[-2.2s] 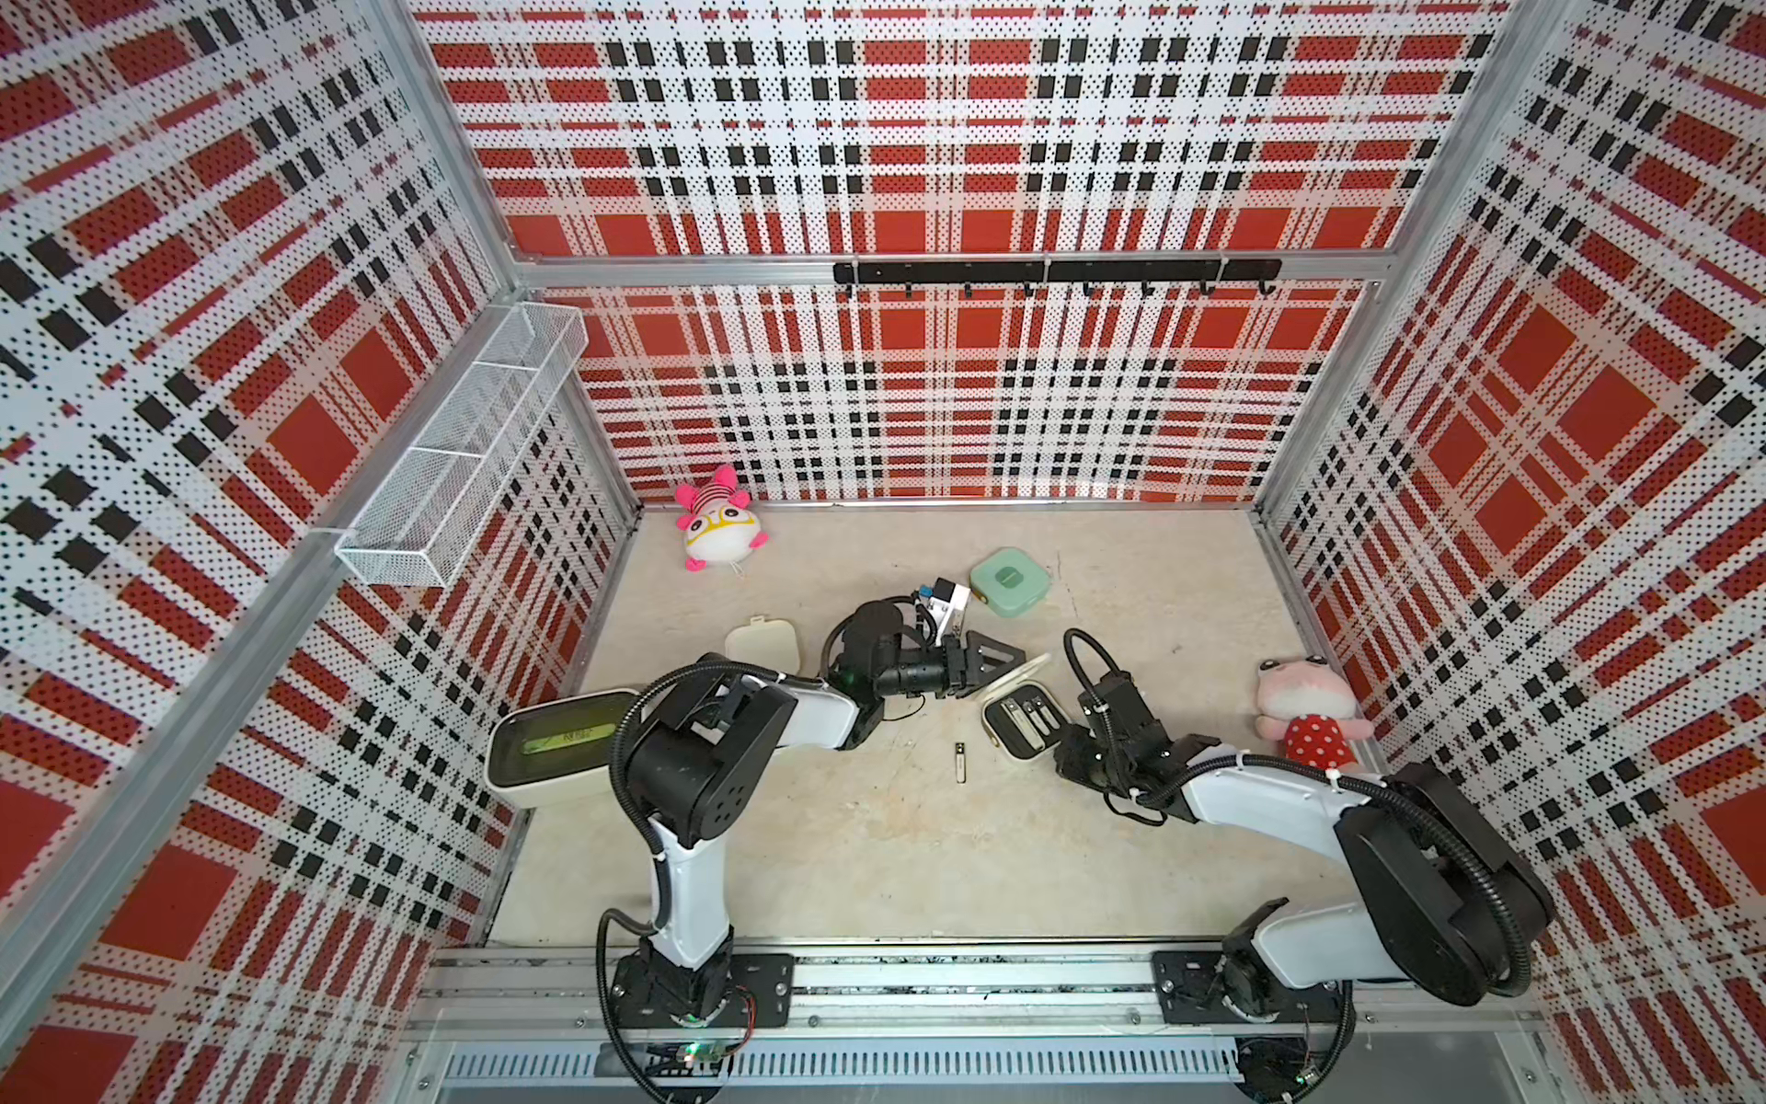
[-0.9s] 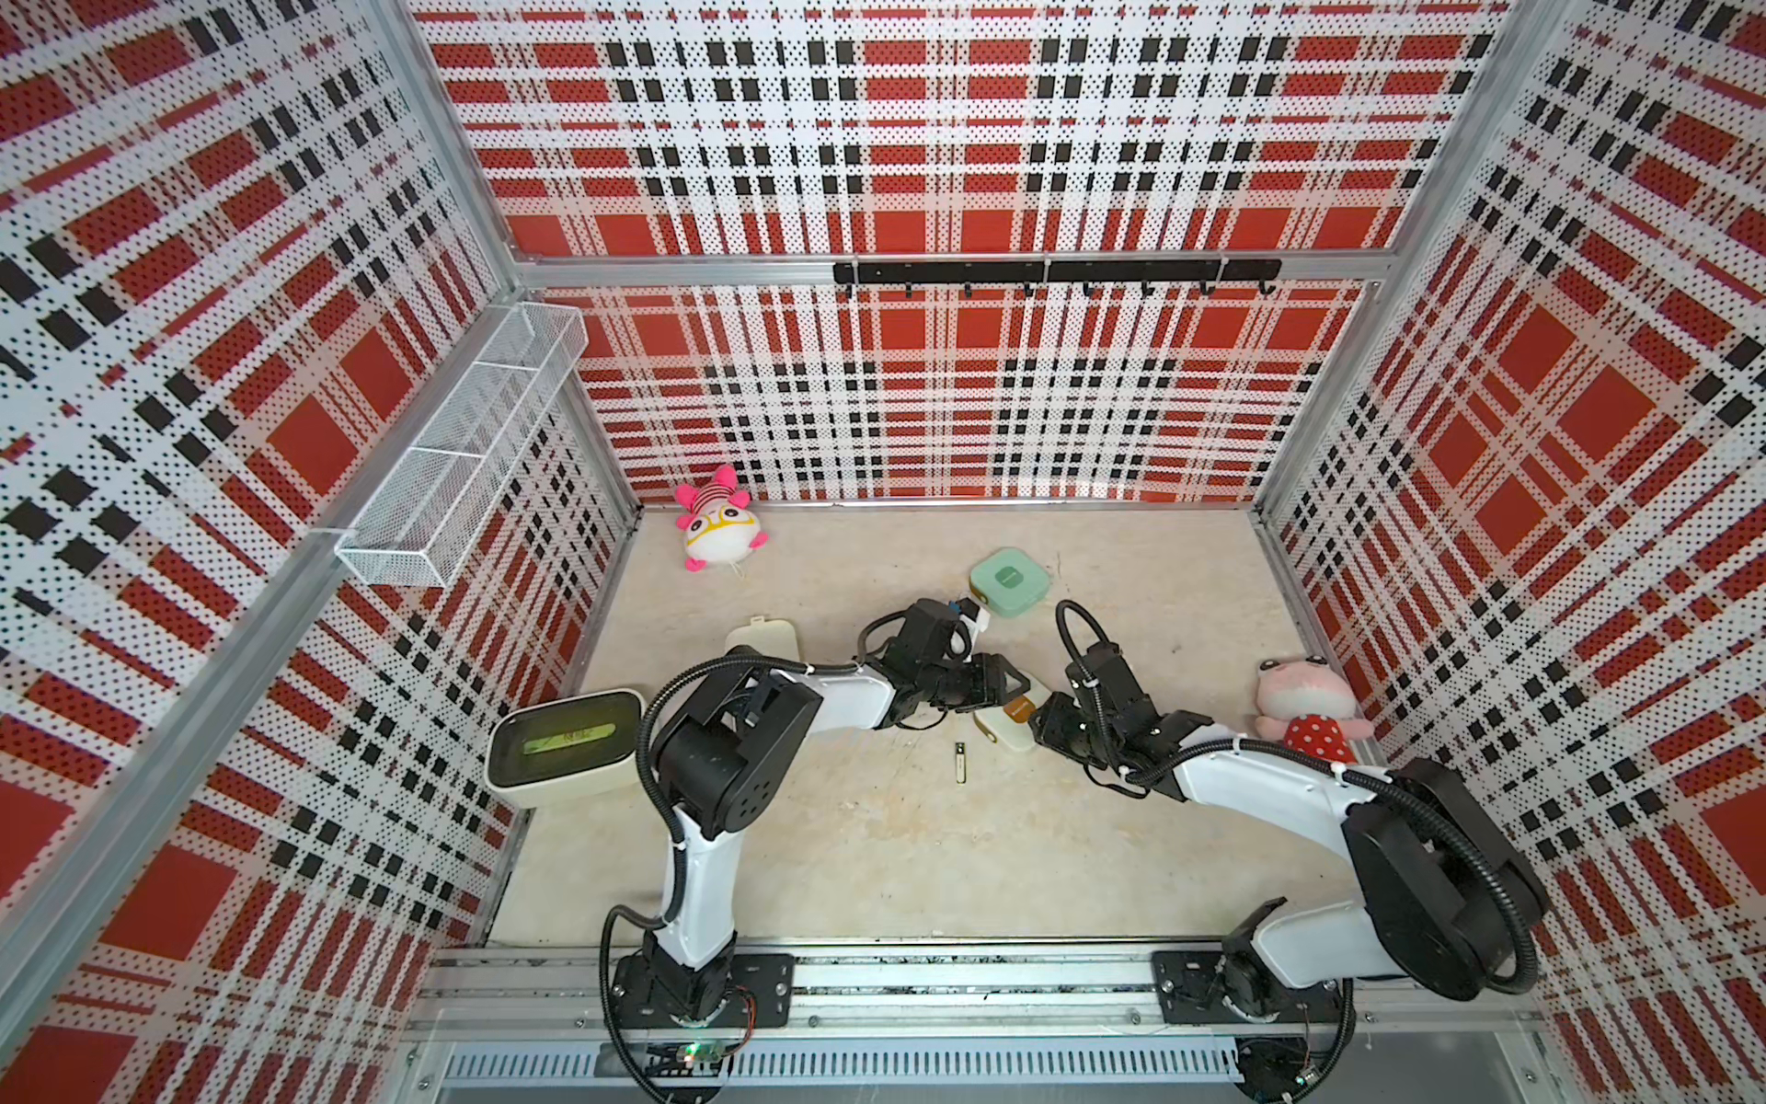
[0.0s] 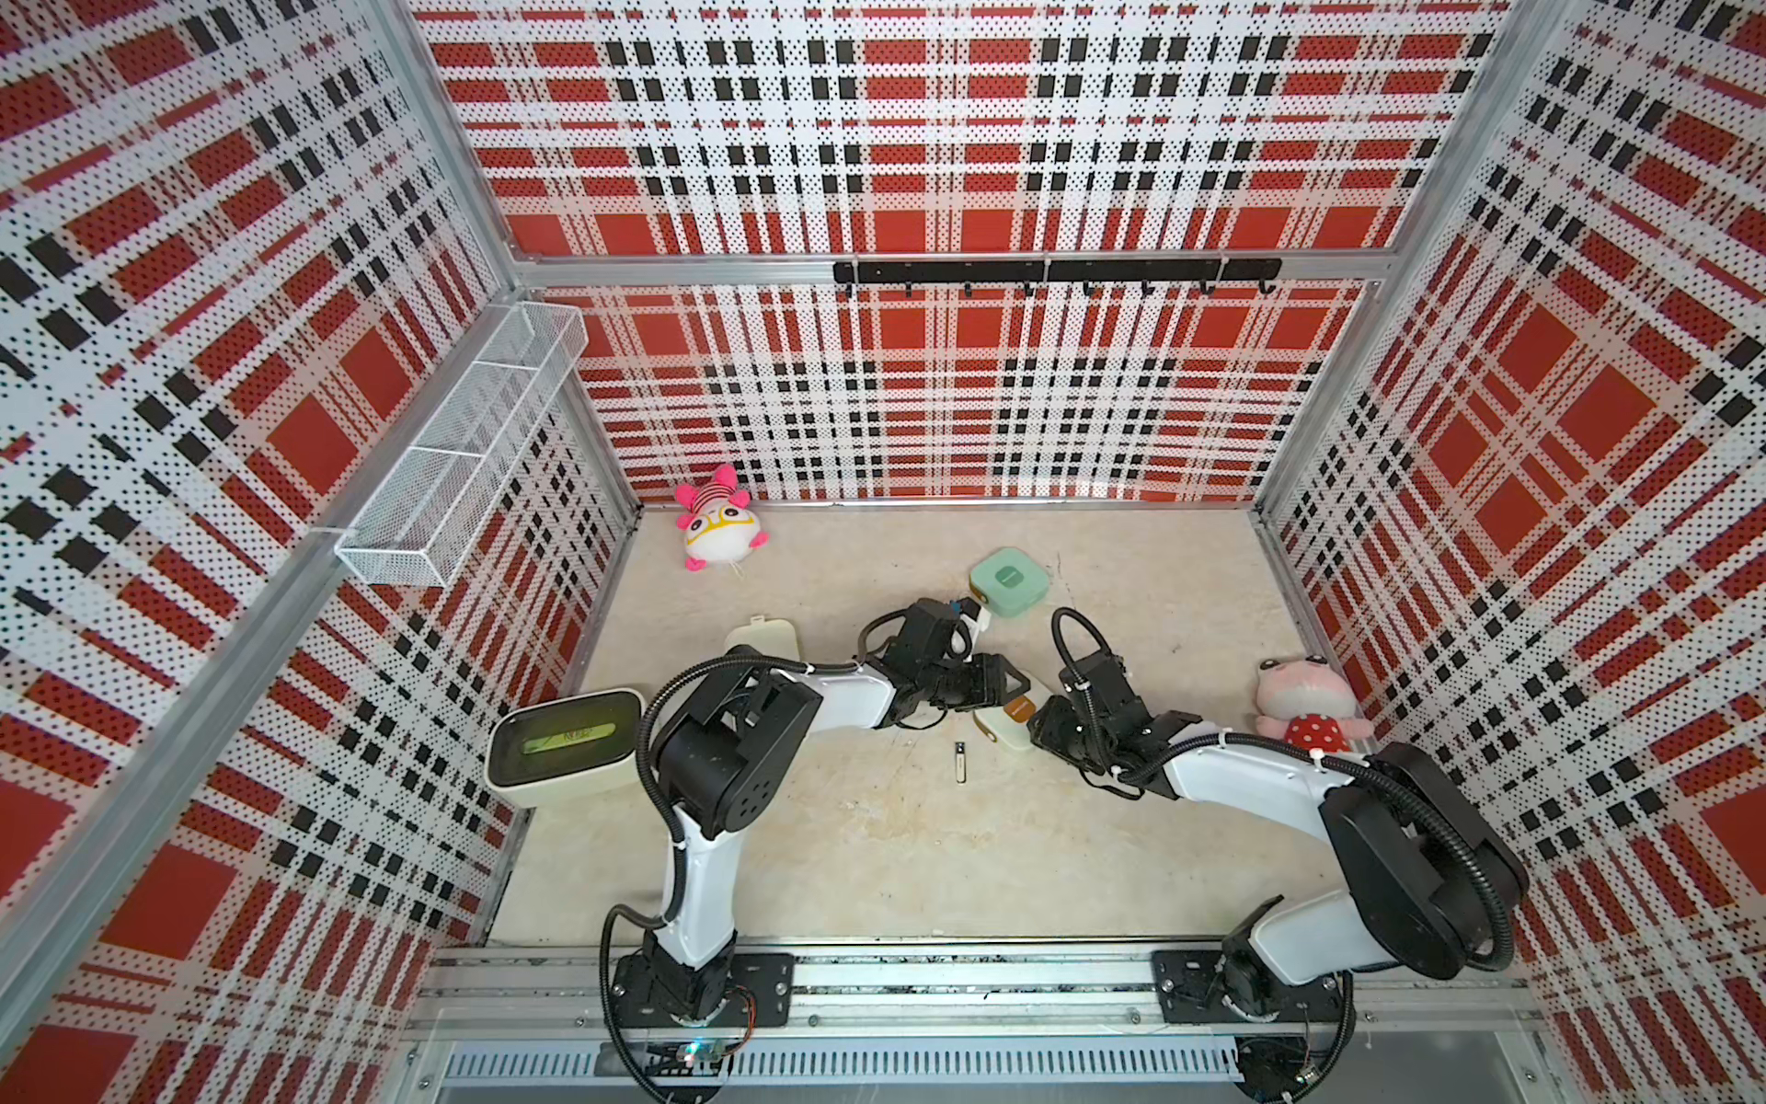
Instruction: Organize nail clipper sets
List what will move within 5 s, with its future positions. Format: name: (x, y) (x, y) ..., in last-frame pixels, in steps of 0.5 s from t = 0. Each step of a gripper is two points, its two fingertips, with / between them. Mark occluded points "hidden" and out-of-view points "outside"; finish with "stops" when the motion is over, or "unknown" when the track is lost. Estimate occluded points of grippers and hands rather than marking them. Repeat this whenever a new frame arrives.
robot's left gripper: (1001, 691)/(1027, 686) (1000, 690)/(1027, 686) (975, 676)/(1008, 671) (959, 652)/(996, 648) (977, 684)/(1012, 682) (975, 686)/(1010, 682) (970, 683)/(1004, 677) (961, 693)/(998, 693) stops

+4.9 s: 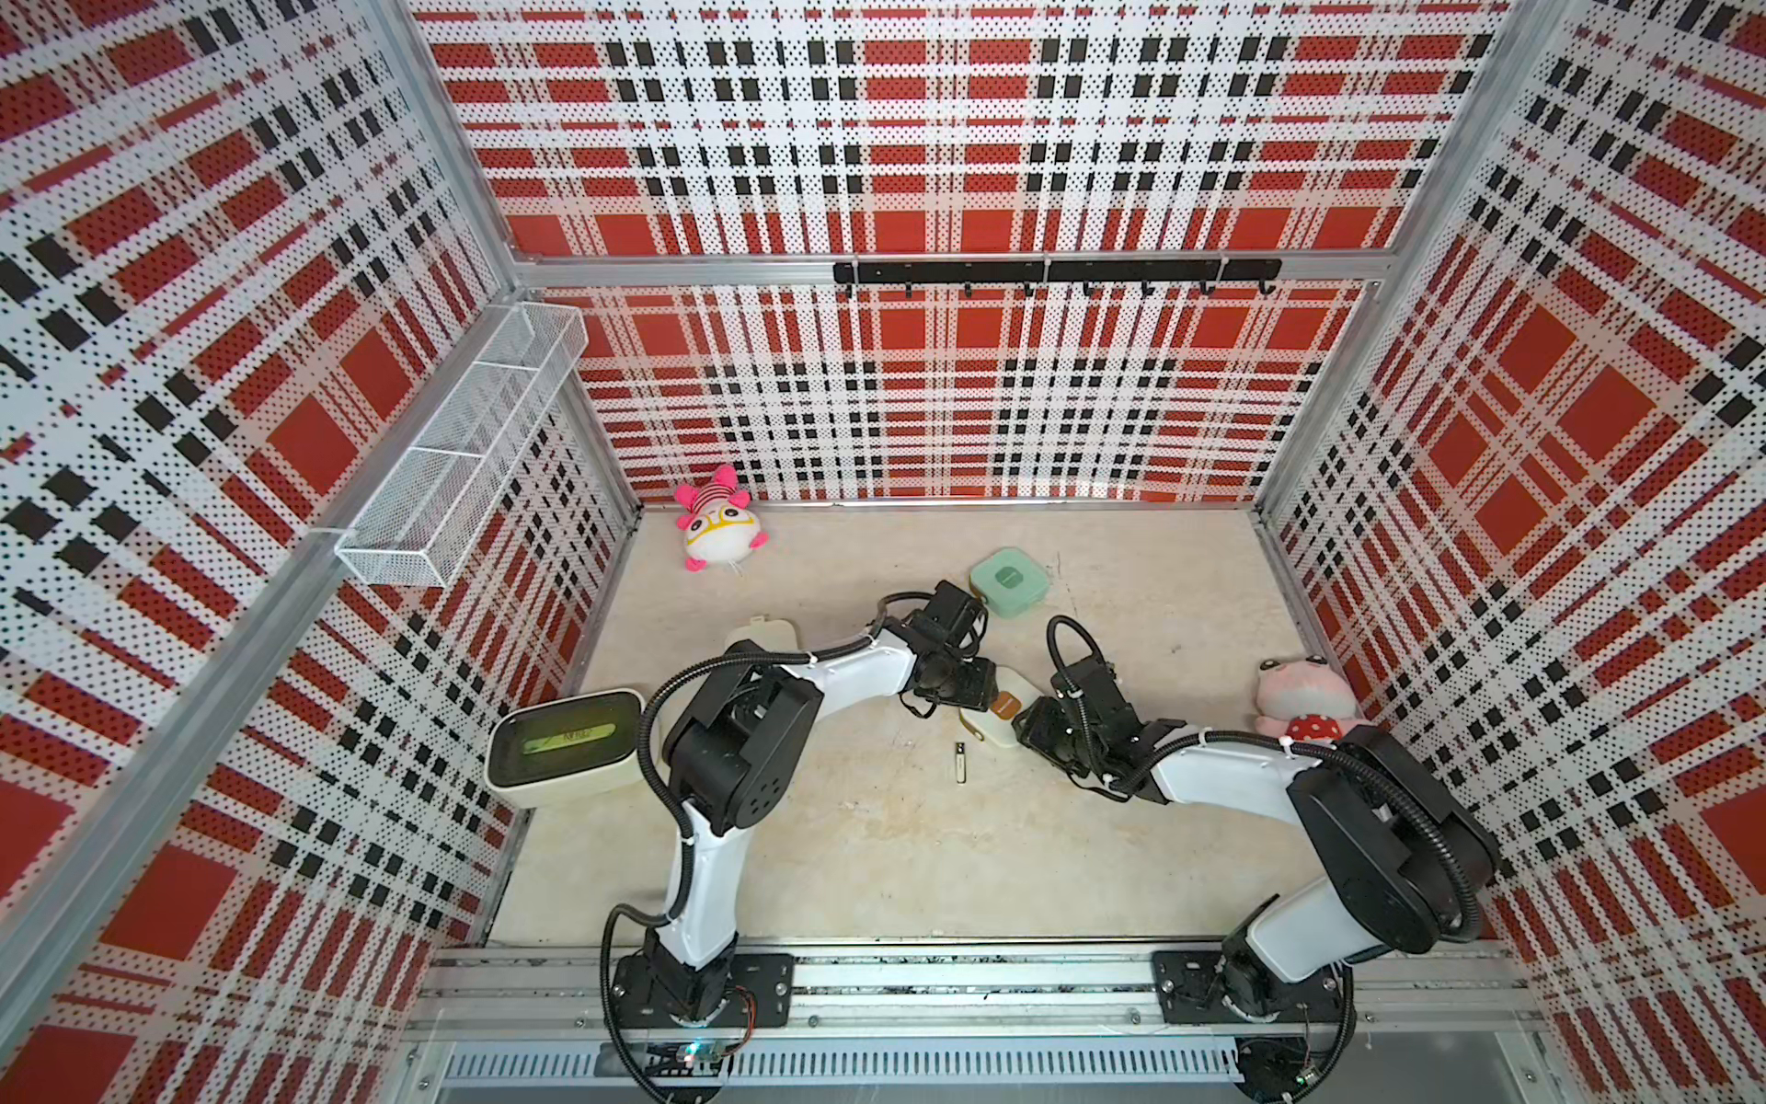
cream case with brown label: (1004, 707) (1004, 707) (1004, 707) (1004, 707) hidden hidden hidden hidden hidden (1109, 682) (1109, 682)
robot's left gripper: (966, 692)/(996, 698) (969, 695)/(998, 700) (969, 694)/(1000, 699) (946, 681)/(980, 682) (883, 641)/(915, 629) (872, 651)/(903, 638) (847, 663)/(879, 651) (814, 683)/(849, 670) (808, 704)/(844, 692) (783, 715)/(823, 698) (790, 716)/(830, 699)
robot's right gripper: (1013, 724)/(1034, 738) (1010, 721)/(1031, 737) (1009, 720)/(1032, 738) (1023, 727)/(1057, 745) (972, 713)/(1021, 710) (972, 719)/(1025, 712) (1020, 696)/(1071, 699) (1076, 689)/(1124, 699) (1015, 683)/(1058, 685) (966, 634)/(1003, 636) (939, 608)/(976, 611)

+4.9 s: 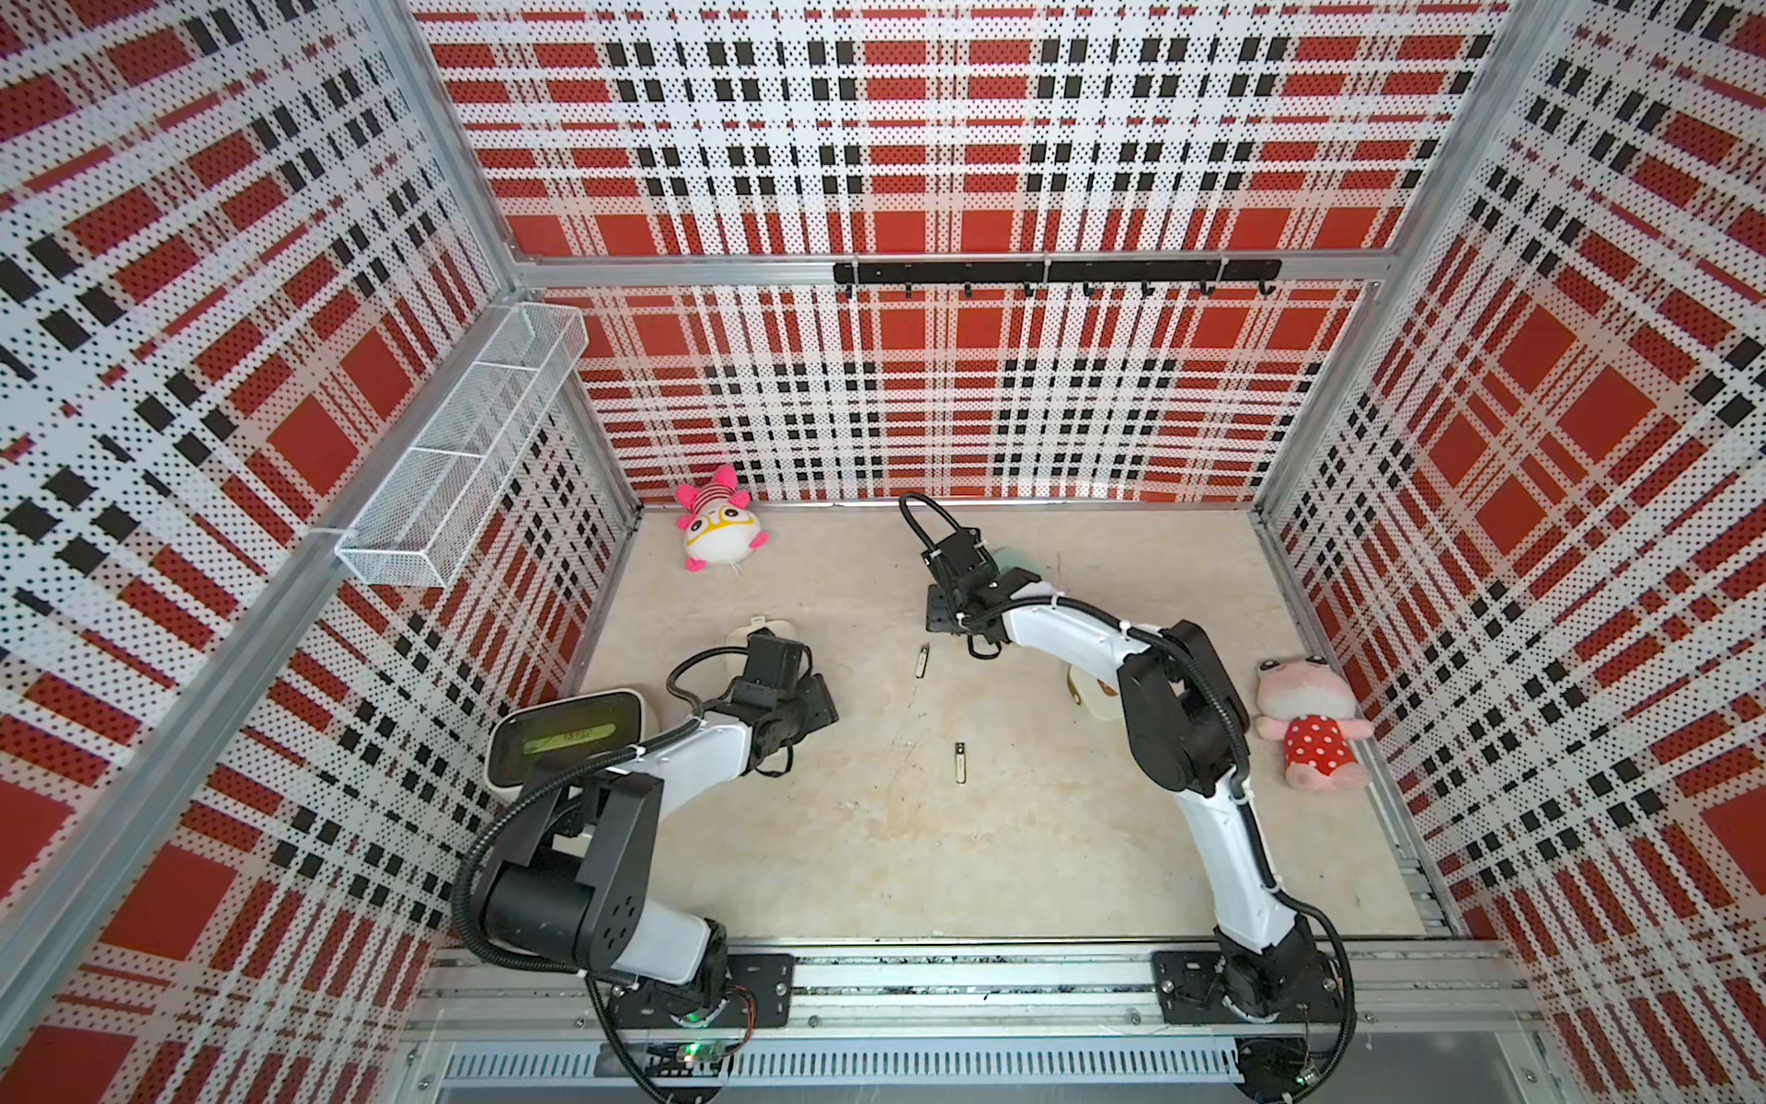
cream case with black insert: (767, 684) (767, 684) (767, 684) (784, 693) (835, 714) (858, 721) stops
robot's left gripper: (788, 715)/(829, 698) (796, 718)/(834, 701) (800, 719)/(838, 703) (822, 727)/(860, 712) (877, 759)/(915, 746) (887, 752)/(930, 739) (840, 701)/(881, 683) (833, 700)/(872, 682) (833, 699)/(872, 681) (825, 698)/(864, 680) (814, 717)/(853, 697)
robot's right gripper: (936, 608)/(973, 610) (938, 609)/(974, 612) (952, 620)/(971, 621) (974, 646)/(985, 647) (1003, 715)/(1016, 715) (991, 717)/(1027, 720) (975, 693)/(1012, 694) (940, 705)/(974, 703) (940, 722)/(983, 721) (949, 747)/(999, 751) (954, 715)/(1005, 721)

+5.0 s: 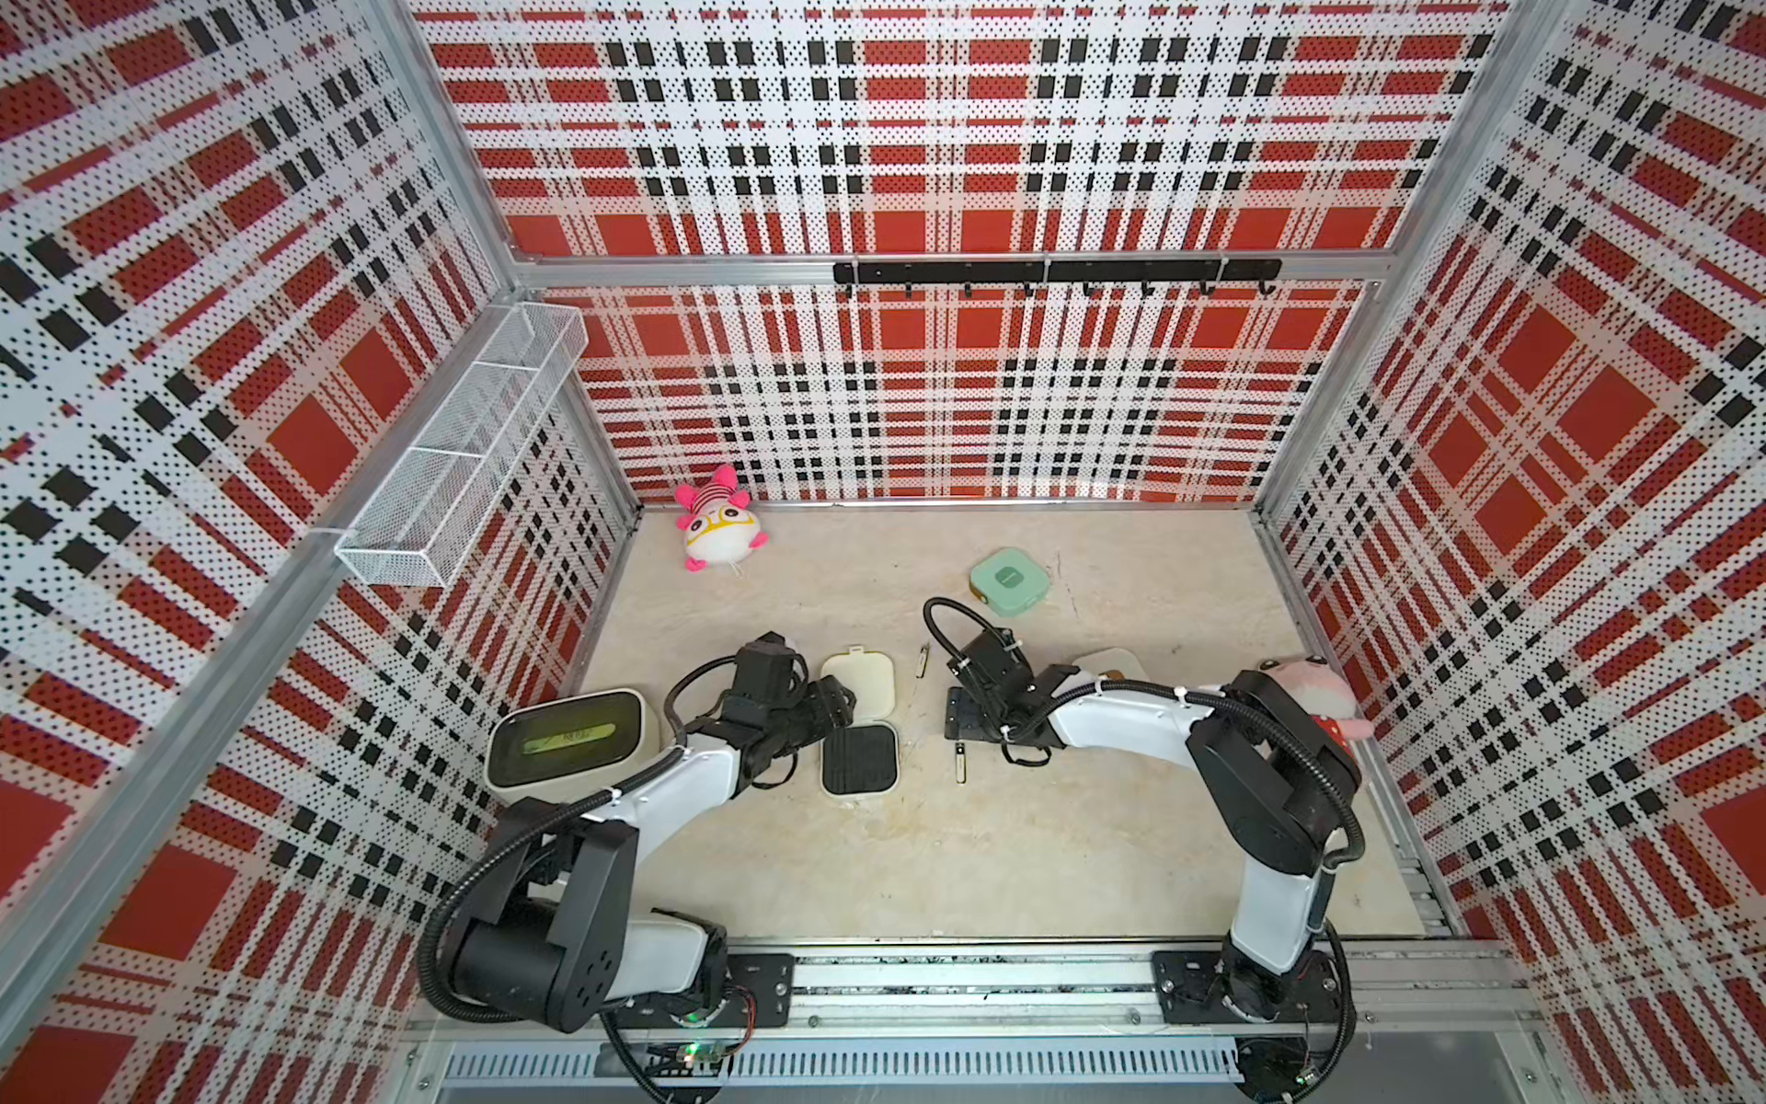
robot's left gripper: (814, 718)/(853, 697) (803, 730)/(841, 709) (826, 760)/(865, 741) (849, 771)/(887, 753) (824, 718)/(861, 697) (814, 677)/(846, 655) stops
robot's right gripper: (954, 715)/(1005, 721) (937, 678)/(980, 676) (954, 694)/(984, 691) (972, 702)/(986, 700) (970, 695)/(981, 692) (894, 696)/(904, 690) (870, 715)/(880, 709) (870, 734)/(880, 728) (870, 745)/(880, 739) stops

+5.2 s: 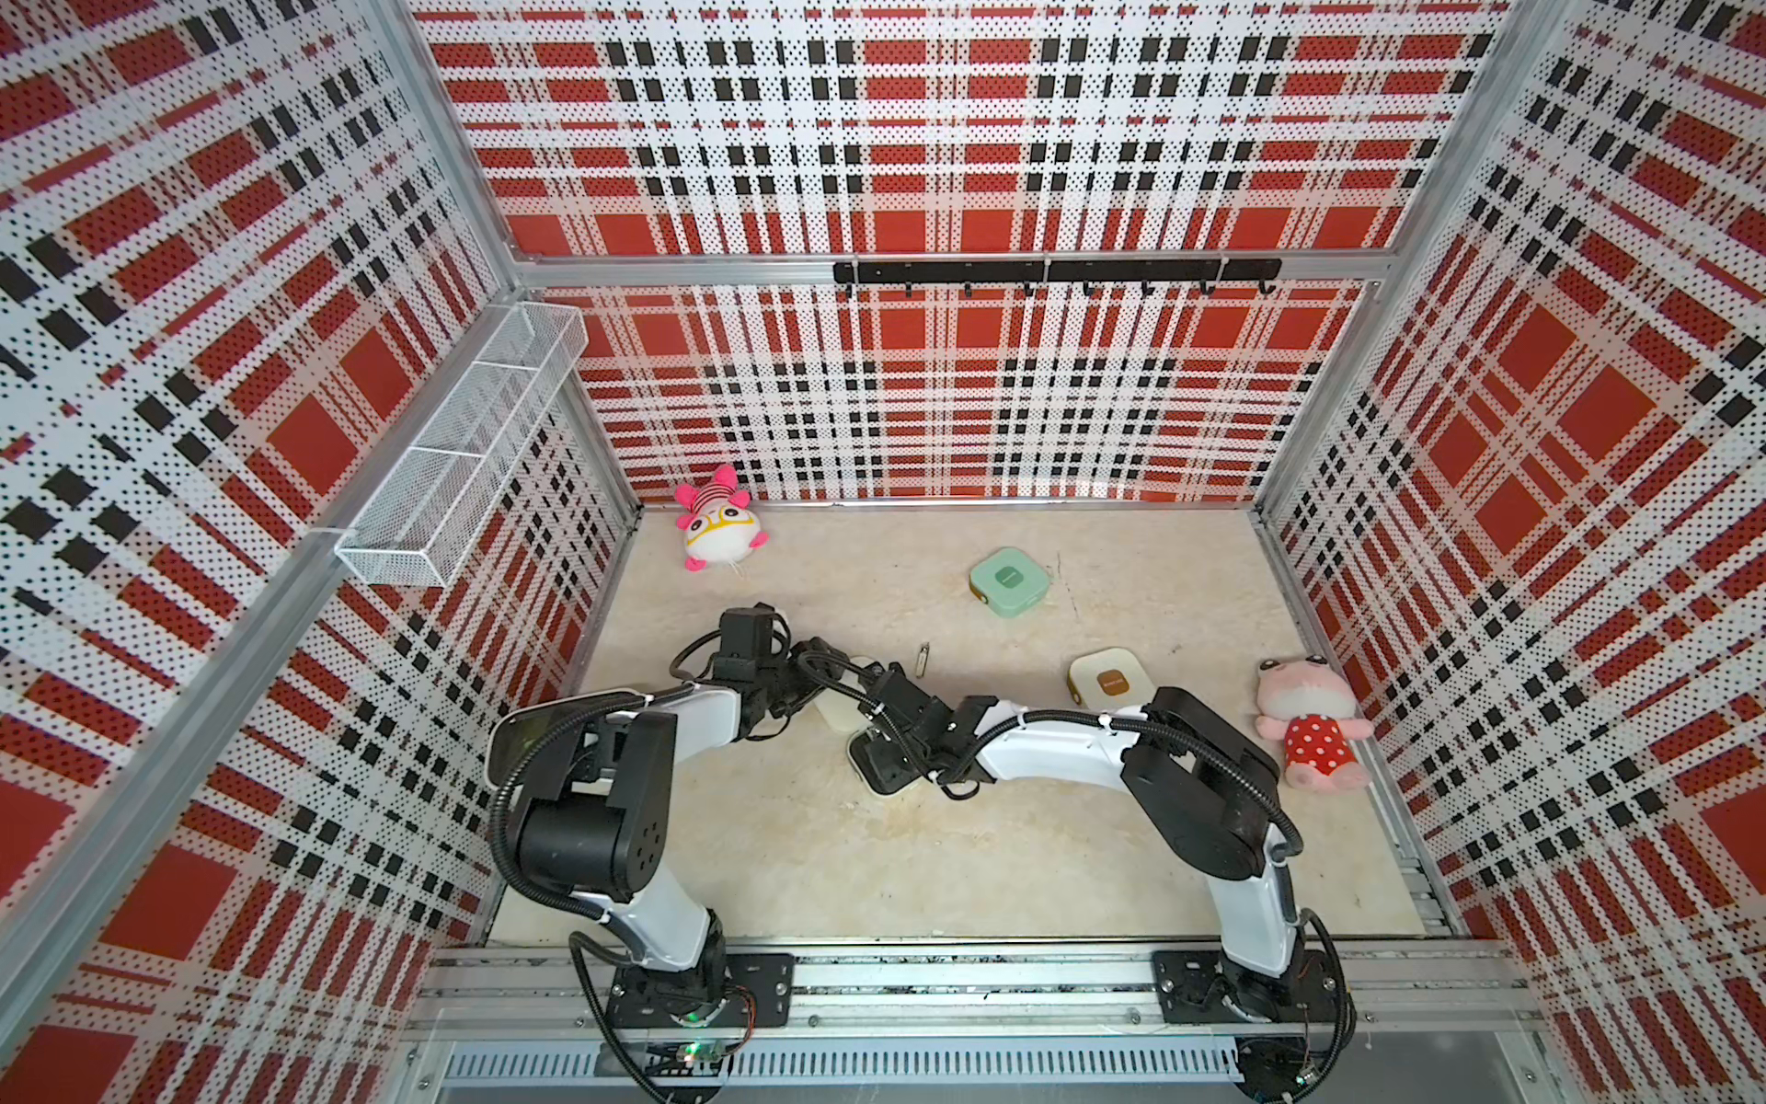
robot's left gripper: (817, 681)/(846, 659) (818, 684)/(846, 661) (819, 683)/(847, 661) (820, 683)/(848, 661) (836, 663)/(863, 641) (856, 672)/(883, 651) (851, 684)/(878, 663) stops

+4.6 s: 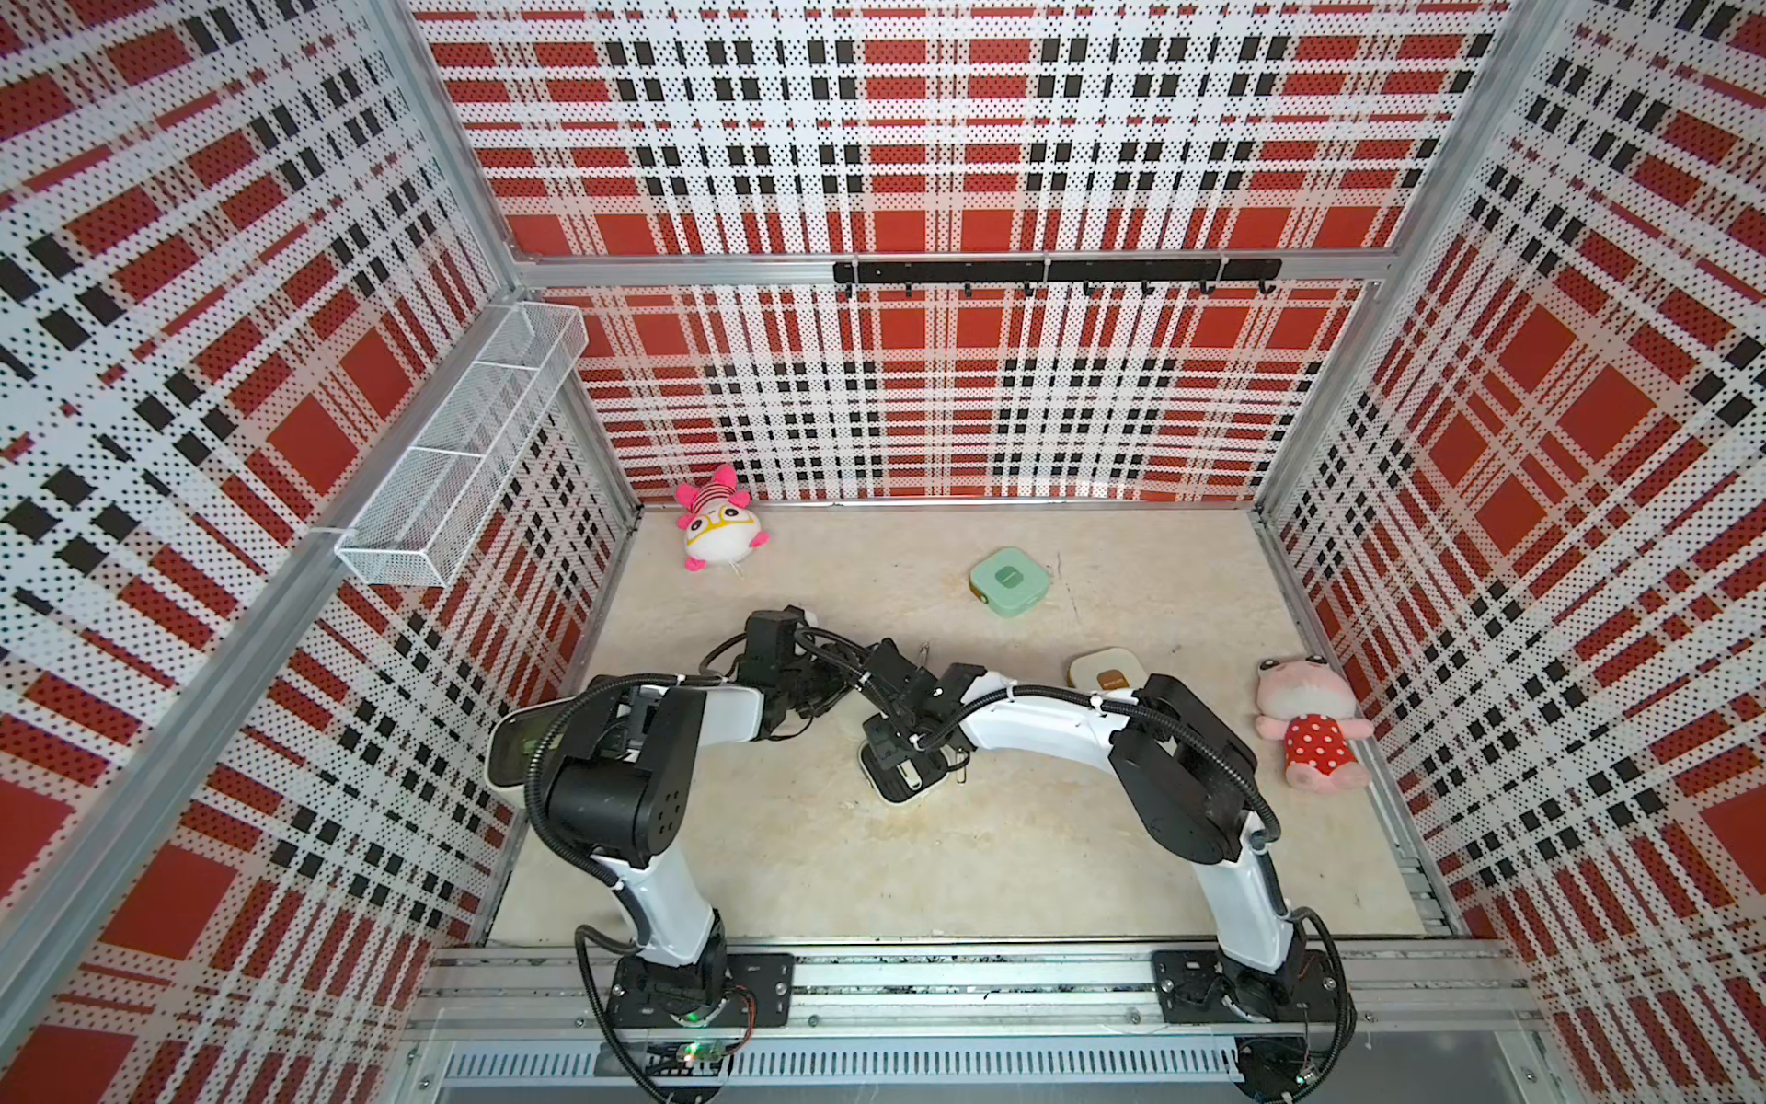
robot's left gripper: (848, 683)/(875, 662) (847, 683)/(874, 662) (847, 683)/(873, 662) (846, 683)/(872, 662) (857, 653)/(882, 632) (831, 625)/(865, 608) (821, 659)/(858, 643) stops
robot's right gripper: (880, 743)/(896, 735) (881, 741)/(891, 735) (884, 746)/(893, 741) (881, 748)/(894, 741) (882, 717)/(915, 705) (952, 685)/(985, 681) (937, 705)/(968, 700) (918, 670)/(949, 668) (898, 640)/(930, 638) (909, 650)/(933, 648) (918, 656)/(929, 654)

